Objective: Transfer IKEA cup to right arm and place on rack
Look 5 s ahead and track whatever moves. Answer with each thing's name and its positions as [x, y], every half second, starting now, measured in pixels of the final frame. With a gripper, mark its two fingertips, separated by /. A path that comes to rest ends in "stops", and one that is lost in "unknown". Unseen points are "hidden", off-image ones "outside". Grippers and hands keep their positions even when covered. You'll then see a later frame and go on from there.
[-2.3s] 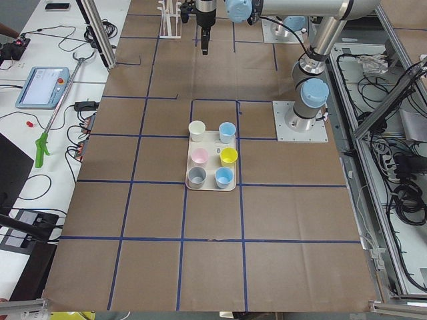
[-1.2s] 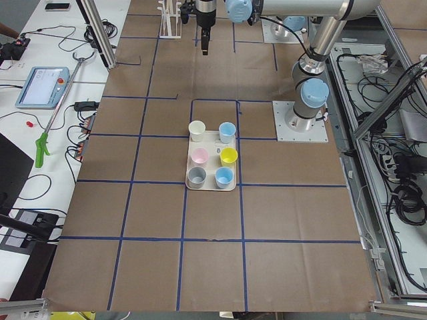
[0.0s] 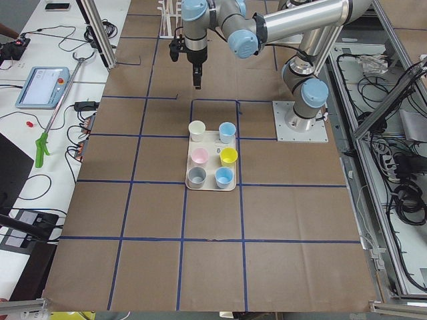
cream cup: [197, 131] [197, 131] [197, 131] [197, 131] [197, 131] [197, 131] [195, 126] [192, 121] [185, 107] [174, 83] [166, 62]
robot's left gripper: [199, 88]/[200, 73] [197, 103]/[199, 87] [196, 117]/[198, 102] [198, 127]/[199, 111] [200, 130]/[202, 115] [201, 130]/[202, 118] [201, 126]/[201, 125] [195, 119]/[195, 119] [190, 97]/[190, 96] [185, 76]/[185, 75] [164, 53]/[164, 53]

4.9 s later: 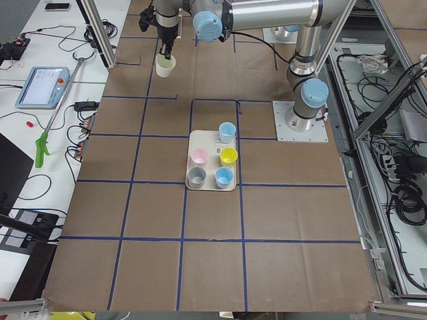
cream cup: [165, 65] [169, 51] [173, 37] [176, 28] stops
robot's left gripper: [168, 59]/[169, 58] [159, 37]/[160, 37] [174, 29]/[174, 28] [185, 25]/[186, 25] stops
robot's right gripper: outside outside outside outside outside outside outside/[181, 3] outside/[183, 10] [174, 0]/[183, 16] [175, 9]/[186, 23] [174, 9]/[184, 23]

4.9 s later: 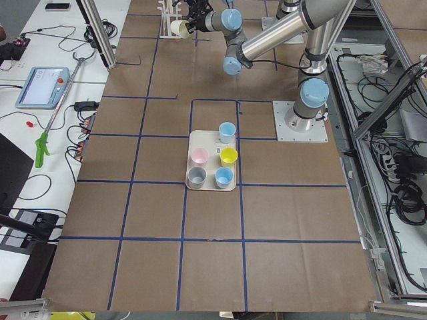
cream cup: [179, 28] [179, 28] [179, 28] [179, 28] [179, 28] [179, 29] [179, 28] [179, 26] [170, 15] [161, 5] hidden
robot's left gripper: [187, 26]/[187, 25] [187, 26]/[187, 25] [187, 26]/[187, 25] [187, 26]/[187, 25] [187, 26]/[187, 25] [187, 26]/[187, 25] [184, 27]/[189, 23] [183, 32]/[193, 22] [186, 45]/[194, 32] [194, 58]/[199, 42] [194, 57]/[195, 40]
robot's right gripper: [174, 8]/[184, 22] [176, 17]/[186, 30] [176, 20]/[186, 32] [173, 22]/[184, 34] [173, 24]/[184, 36] [174, 26]/[182, 35] [173, 25]/[181, 34] [172, 24]/[180, 33] [161, 8]/[168, 18] outside/[160, 5] outside

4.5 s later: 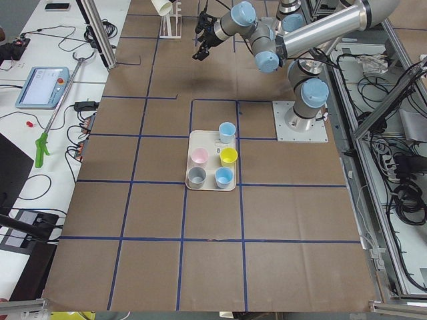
cream cup: [161, 5] hidden hidden hidden [154, 0] [156, 2] [158, 7] [159, 12] stops
robot's left gripper: [194, 58]/[199, 42] [194, 57]/[196, 40] [188, 49]/[190, 36] [193, 55]/[195, 42] [194, 56]/[195, 43] [195, 56]/[197, 43] [206, 79]/[208, 65] [221, 106]/[220, 91] [228, 119]/[227, 103] [227, 128]/[226, 112] [228, 133]/[227, 118]
robot's right gripper: outside/[160, 6] outside outside outside outside outside [154, 2]/outside [154, 4]/outside [154, 1]/outside outside outside

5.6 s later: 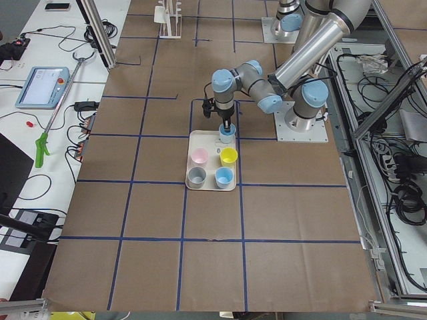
light blue cup: [227, 133] [216, 116] [206, 98] [195, 81] [180, 63] [164, 45] [166, 37] [172, 32] [173, 29] [174, 26] [175, 24]
robot's left gripper: [228, 132]/[228, 122] [223, 126]/[223, 125] [209, 99]/[209, 98] [197, 75]/[197, 75] [173, 61]/[173, 61] [166, 39]/[166, 39] [173, 33]/[174, 33] [178, 29]/[178, 28] [180, 22]/[180, 22] stops
robot's right gripper: outside outside outside outside outside/[165, 3] outside/[172, 12] [168, 3]/[175, 17] [168, 5]/[176, 19] [169, 8]/[178, 23] [170, 10]/[179, 24] [171, 12]/[181, 27]

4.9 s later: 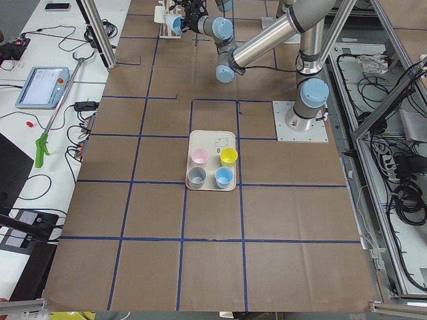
light blue cup: [175, 24] [175, 24] [175, 24] [175, 24] [175, 24] [175, 25] [176, 25] [176, 24] [170, 15] [166, 9] hidden
robot's left gripper: [182, 21]/[182, 21] [182, 21]/[182, 21] [182, 21]/[182, 21] [182, 21]/[182, 21] [182, 21]/[182, 21] [182, 21]/[182, 21] [180, 22]/[182, 20] [173, 28]/[184, 19] [168, 42]/[178, 29] [169, 51]/[176, 35] [169, 57]/[173, 39]
robot's right gripper: [171, 11]/[180, 26] [171, 13]/[181, 28] [170, 16]/[180, 30] [168, 18]/[178, 32] [167, 19]/[177, 33] [167, 22]/[175, 32] [167, 21]/[174, 31] [167, 21]/[174, 32] [163, 16]/[171, 26] [157, 0]/[161, 10] outside

